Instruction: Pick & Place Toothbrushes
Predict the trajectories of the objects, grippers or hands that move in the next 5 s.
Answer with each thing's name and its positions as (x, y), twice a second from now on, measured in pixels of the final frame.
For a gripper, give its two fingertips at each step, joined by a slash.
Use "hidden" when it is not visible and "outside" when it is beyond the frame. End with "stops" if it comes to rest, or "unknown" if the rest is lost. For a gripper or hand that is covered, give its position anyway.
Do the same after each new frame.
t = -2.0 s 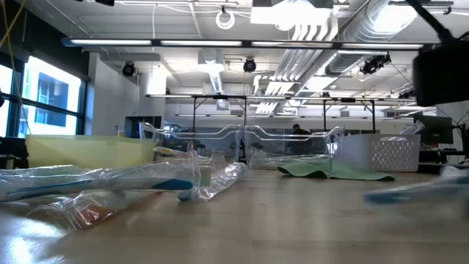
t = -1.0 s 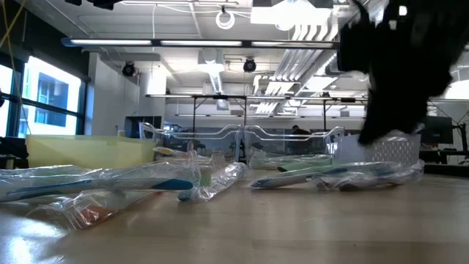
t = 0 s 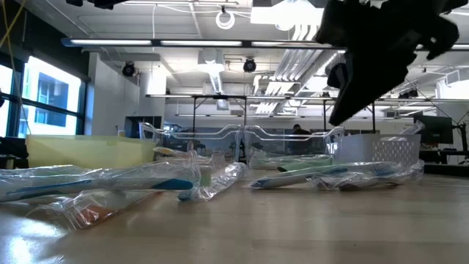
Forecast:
blue and white wrapped toothbrush: (324, 175) (324, 175) (324, 175) (324, 175) (324, 175) (324, 175) (324, 175) (324, 175) (331, 175) (337, 175) (338, 157)
black wrapped toothbrush: (380, 179) (380, 179) (380, 179) (380, 179) (380, 179) (380, 179) (380, 179) (380, 179) (385, 179) (392, 180) (399, 181)
pale wrapped toothbrush: (355, 178) (355, 178) (355, 178) (355, 178) (355, 178) (355, 178) (355, 178) (355, 178) (361, 179) (366, 180) (366, 178)
robot's right gripper: (334, 121)/(334, 121) (365, 142)/(362, 143) (366, 145)/(354, 144) (361, 161)/(350, 158) (363, 162)/(352, 159) (363, 162)/(353, 159) (365, 162)/(354, 160) (357, 163)/(348, 161) (366, 172)/(357, 170) (365, 172)/(365, 172) (363, 156)/(362, 156)

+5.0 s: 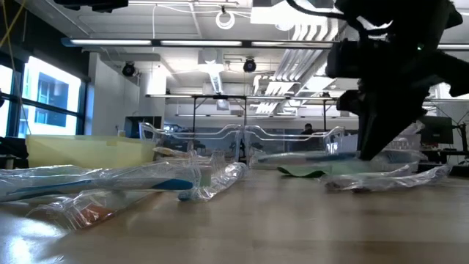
blue and white wrapped toothbrush: (338, 157) (304, 75) (276, 18) (269, 3) (268, 2) (268, 4) (268, 5) (269, 5) (265, 2) (189, 23) (137, 63)
robot's left gripper: (128, 6)/(115, 2) (131, 2)/outside (164, 22)/(158, 13) outside outside outside outside outside outside outside (139, 59)/(139, 59)
robot's right gripper: (363, 156)/(362, 156) (328, 84)/(328, 84) (283, 22)/(283, 22) (279, 7)/(279, 8) (279, 6)/(279, 6) (279, 10)/(280, 10) (279, 13)/(279, 13) (279, 13)/(279, 13) outside outside (337, 3)/(337, 6)

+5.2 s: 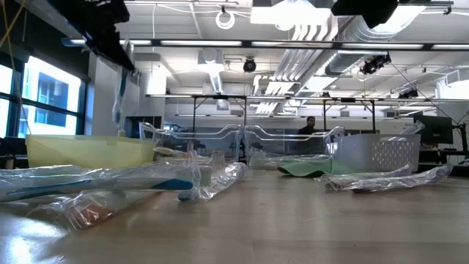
blue and white wrapped toothbrush: (122, 84) (105, 108) (97, 135) (92, 149) stops
robot's left gripper: (132, 70)/(132, 70) (119, 98)/(119, 97) (116, 116)/(116, 116) (109, 112)/(112, 117) (109, 112)/(112, 117) (112, 112)/(115, 116) (112, 112)/(115, 116) (112, 112)/(115, 117) (125, 102)/(127, 106) (138, 81)/(138, 86) (157, 49)/(154, 56)
robot's right gripper: (336, 9)/(336, 11) (333, 23)/(332, 23) (332, 21)/(332, 22) (332, 21)/(332, 22) (332, 21)/(332, 22) (332, 21)/(332, 22) (332, 21)/(332, 22) (332, 21)/(332, 22) (330, 22)/(330, 23) (324, 28)/(324, 28) (324, 28)/(324, 28)

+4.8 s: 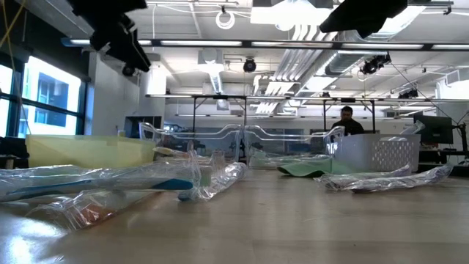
robot's left gripper: (150, 65)/(148, 71) (161, 37)/(151, 46) outside/(134, 6) outside/(108, 4) (118, 2)/(106, 12) (116, 26)/(100, 41) (110, 6)/(90, 13) (110, 8)/(89, 11) (111, 1)/outside (119, 6)/(103, 1) (121, 9)/(107, 4)
robot's right gripper: (324, 28)/(324, 28) (324, 28)/(324, 28) (324, 28)/(324, 28) (319, 46)/(319, 47) (309, 46)/(309, 47) (347, 66)/(346, 66) (402, 119)/(402, 119) (401, 118)/(401, 118) (400, 117)/(399, 117) (400, 117)/(399, 117) (386, 116)/(386, 116)

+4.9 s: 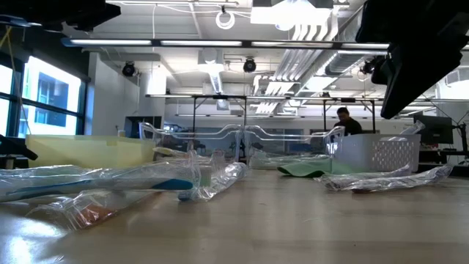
black wrapped toothbrush: (399, 181) (399, 181) (399, 181) (399, 181) (399, 181) (399, 181) (398, 182) (393, 181) (389, 181) (366, 182) (371, 183)
robot's right gripper: (386, 116)/(386, 116) (381, 115)/(380, 115) (382, 116)/(382, 116) (401, 142)/(399, 143) (403, 155)/(389, 157) (434, 170)/(419, 165) (451, 175)/(433, 168) (456, 189)/(438, 182) (453, 188)/(433, 181) (447, 185)/(426, 182) (452, 186)/(431, 183)

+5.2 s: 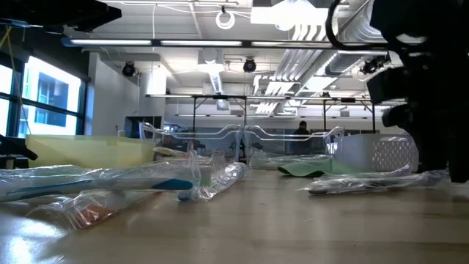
black wrapped toothbrush: (376, 183) (376, 183) (377, 184) (384, 184) (376, 151) (329, 29) (337, 45) (345, 60) (348, 89) (351, 115) (354, 137)
robot's left gripper: (121, 11)/(108, 7) (121, 11)/(108, 7) (121, 14)/(107, 10) (121, 14)/(107, 10) (121, 14)/(107, 10) (121, 9)/(108, 3) (121, 1)/outside (121, 1)/outside (121, 3)/(109, 1) stops
robot's right gripper: (454, 181)/(433, 178) (424, 154)/(406, 153) (434, 181)/(414, 175) (436, 190)/(426, 187) (444, 163)/(443, 164) (357, 45)/(357, 46) (352, 49)/(352, 49) (359, 81)/(359, 81) (352, 102)/(353, 102) (358, 123)/(359, 123) (357, 130)/(364, 130)

